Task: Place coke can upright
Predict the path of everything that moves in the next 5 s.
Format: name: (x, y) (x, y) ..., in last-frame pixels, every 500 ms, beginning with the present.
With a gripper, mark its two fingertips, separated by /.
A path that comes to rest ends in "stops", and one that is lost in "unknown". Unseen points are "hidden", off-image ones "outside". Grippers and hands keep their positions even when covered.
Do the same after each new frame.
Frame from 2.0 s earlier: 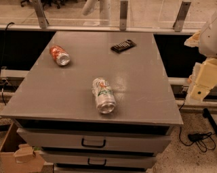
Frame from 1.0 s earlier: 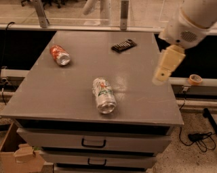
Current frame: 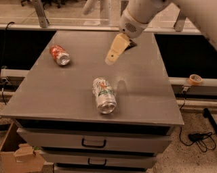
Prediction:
red coke can: (60, 55) (60, 55) (60, 55) (60, 55) (60, 55) (60, 55) (60, 55) (60, 55) (59, 56) (66, 44) (71, 27)
robot gripper: (108, 63)/(123, 30) (91, 58)/(109, 30) (73, 53)/(96, 31) (60, 53)/(88, 35) (50, 53)/(83, 40) (46, 57)/(79, 44) (43, 62)/(72, 51) (48, 63)/(68, 52) (51, 63)/(66, 52) (55, 48)/(69, 38) (57, 29)/(67, 19)

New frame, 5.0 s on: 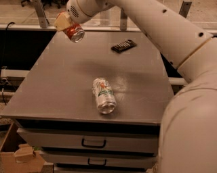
red coke can: (71, 27) (73, 24) (84, 19) (97, 14) (106, 15) (113, 20) (117, 35) (120, 40) (121, 42) (122, 46) (126, 53)
robot gripper: (57, 29)/(67, 19) (59, 26)/(69, 16) (70, 18)/(80, 9) (84, 11)/(93, 4) (94, 12)/(103, 5) (102, 17)/(111, 10) (107, 30)/(117, 22) (110, 36)/(120, 27) (111, 40)/(121, 30) (112, 45)/(121, 33) (117, 54)/(121, 39)

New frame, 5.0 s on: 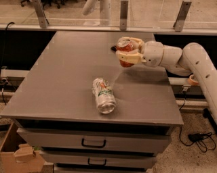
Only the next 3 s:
red coke can: (126, 53) (127, 58) (131, 63) (132, 65) stops
robot gripper: (117, 54)/(121, 39) (119, 59)/(123, 44) (121, 65)/(126, 49) (125, 75)/(130, 51) (133, 83)/(142, 45) (150, 60)/(162, 27) (179, 16)/(193, 0)

